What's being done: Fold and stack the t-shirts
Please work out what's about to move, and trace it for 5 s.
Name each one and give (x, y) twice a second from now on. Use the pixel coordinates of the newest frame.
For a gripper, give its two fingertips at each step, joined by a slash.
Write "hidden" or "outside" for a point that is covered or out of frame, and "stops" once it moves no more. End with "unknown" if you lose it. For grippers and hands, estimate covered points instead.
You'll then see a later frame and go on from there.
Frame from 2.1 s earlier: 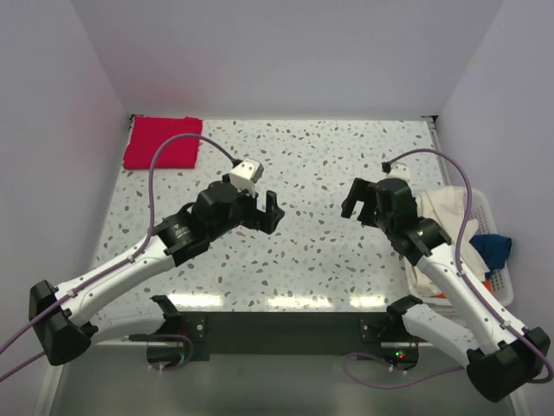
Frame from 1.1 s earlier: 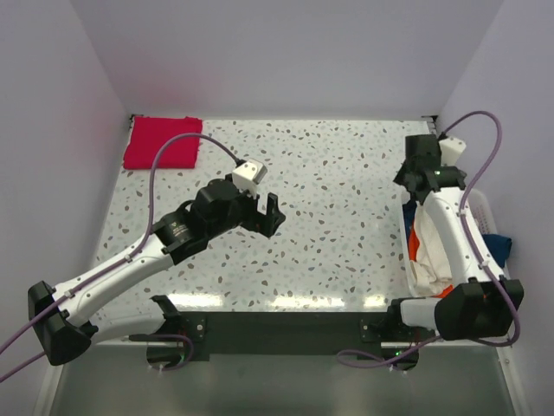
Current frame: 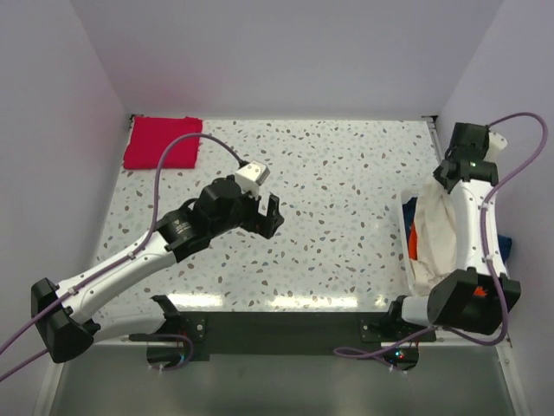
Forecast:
cream t-shirt: (438, 231) (417, 184) (301, 176) (297, 185) (294, 195) (293, 194) (291, 189) (285, 183) (273, 180) (267, 181) (267, 181)
robot's left gripper: (256, 205)/(283, 219) (228, 187)/(258, 192) (211, 181)/(241, 182) (214, 195)/(242, 193) (226, 221)/(248, 216) (235, 223)/(253, 217) (246, 203)/(246, 203) (215, 144)/(215, 144) (185, 122)/(185, 122) (196, 139)/(212, 133) (188, 195)/(199, 188)
robot's right gripper: (447, 180)/(449, 181) (413, 132)/(415, 133) (298, 129)/(300, 129) (326, 150)/(336, 154) (320, 198)/(338, 201) (324, 217)/(343, 218) (330, 217)/(331, 217) (359, 183)/(360, 183) (383, 152)/(384, 152) (354, 157)/(366, 162) (356, 176)/(373, 183)

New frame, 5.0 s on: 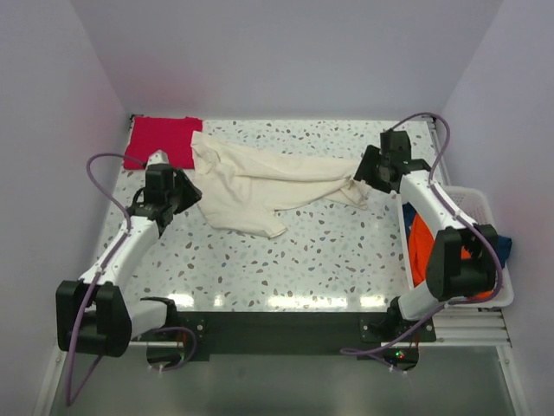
cream t-shirt: (267, 181) (267, 181) (266, 180) (263, 180) (256, 182) (256, 183) (256, 183) (256, 183) (254, 185) (252, 184) (251, 180)
robot's left gripper: (189, 199)/(200, 192) (198, 216)/(208, 209) (208, 209)/(208, 209) (183, 190)/(183, 190) (180, 192)/(180, 192) (182, 191)/(182, 191) (182, 191)/(182, 191) (183, 192)/(183, 192) (182, 191)/(182, 191) (169, 175)/(169, 175) (159, 137)/(159, 137)
robot's right gripper: (355, 178)/(372, 185) (346, 190)/(362, 196) (348, 200)/(364, 206) (350, 208)/(365, 213) (346, 219)/(361, 224) (341, 219)/(355, 223) (344, 216)/(350, 219) (345, 218)/(349, 219) (355, 219)/(355, 219) (376, 193)/(376, 193) (377, 155)/(377, 155)

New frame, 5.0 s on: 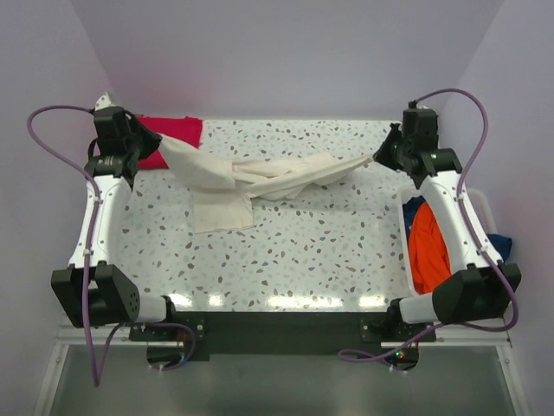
cream t-shirt: (251, 179) (270, 202) (273, 205) (273, 205) (273, 205) (273, 205) (273, 203) (272, 200) (268, 200) (261, 164) (254, 95)
robot's left gripper: (159, 137)/(159, 137) (160, 177)/(160, 177) (169, 209)/(169, 209) (171, 207)/(171, 207) (173, 207)/(173, 207) (174, 207)/(174, 207) (169, 198)/(169, 198) (142, 167)/(142, 167) (119, 136)/(119, 136) (169, 95)/(169, 95) (135, 1)/(135, 1)
robot's right gripper: (377, 157)/(377, 157) (368, 234)/(378, 239) (338, 173)/(349, 177) (327, 160)/(338, 163) (325, 154)/(336, 157) (329, 156)/(329, 156) (345, 148)/(345, 148) (401, 148)/(401, 149) (423, 140)/(424, 140) (365, 100)/(365, 100) (397, 32)/(398, 32)

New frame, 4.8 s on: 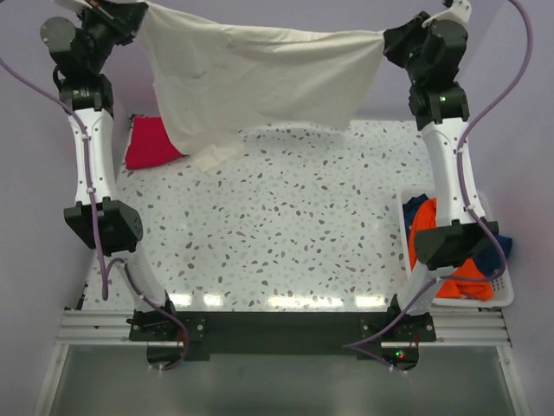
cream t-shirt: (255, 80) (251, 127) (266, 159) (267, 172) (267, 177) (267, 180) (267, 182) (267, 178) stops
robot's left gripper: (144, 5)/(144, 5) (171, 97)/(171, 97) (180, 181)/(180, 181) (166, 212)/(166, 212) (162, 219)/(162, 219) (158, 224)/(158, 224) (165, 223)/(165, 223) (168, 204)/(168, 204) (169, 200)/(169, 200) (170, 196)/(170, 196) (164, 195)/(172, 184)
robot's right gripper: (388, 33)/(388, 33) (370, 135)/(370, 135) (365, 207)/(366, 207) (373, 223)/(373, 223) (379, 224)/(379, 224) (380, 228)/(380, 228) (376, 222)/(376, 222) (374, 204)/(374, 204) (370, 197)/(370, 197) (369, 196)/(369, 197) (365, 183)/(375, 191)

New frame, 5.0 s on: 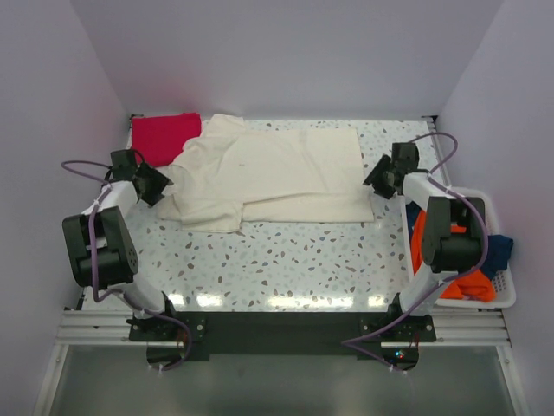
cream t-shirt: (267, 176) (267, 176) (267, 176) (267, 176) (267, 179) (267, 185) (267, 200) stops
robot's left gripper: (163, 195)/(171, 183) (158, 219)/(164, 210) (163, 228)/(170, 217) (163, 222)/(169, 214) (166, 217)/(166, 217) (153, 217)/(153, 217) (154, 238)/(155, 236) (150, 248)/(163, 230) (160, 235)/(173, 219) (158, 217)/(173, 202) (162, 215)/(177, 201)
robot's right gripper: (365, 183)/(375, 191) (362, 209)/(371, 214) (360, 215)/(370, 222) (360, 214)/(369, 220) (365, 218)/(365, 219) (369, 229)/(370, 229) (370, 243)/(374, 245) (348, 236)/(362, 241) (270, 263)/(283, 260) (235, 269)/(249, 267) (229, 264)/(231, 263)

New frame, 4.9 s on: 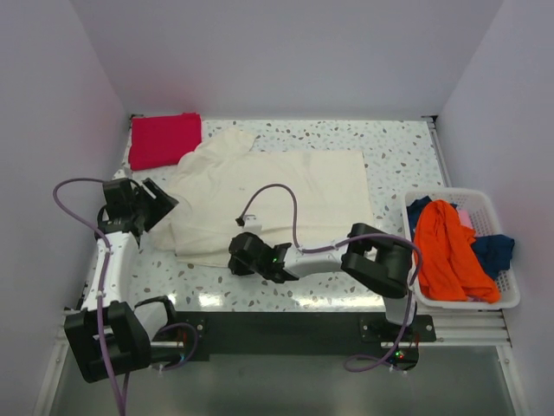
robot's left gripper: (162, 215)/(176, 202) (164, 215)/(178, 202) (165, 214)/(179, 201) (166, 215)/(180, 202) (166, 231)/(178, 218) (173, 231)/(182, 221) (178, 219)/(185, 210) (179, 209)/(186, 200) (178, 198)/(187, 187) (177, 211)/(190, 200) (191, 240)/(201, 232)
robot's right gripper: (229, 264)/(232, 264) (222, 231)/(223, 231) (223, 209)/(224, 209) (226, 196)/(226, 196) (227, 196)/(236, 200) (224, 212)/(235, 212) (210, 224)/(224, 221) (207, 223)/(222, 220) (219, 210)/(219, 210) (226, 200)/(230, 199) (231, 195)/(237, 193)

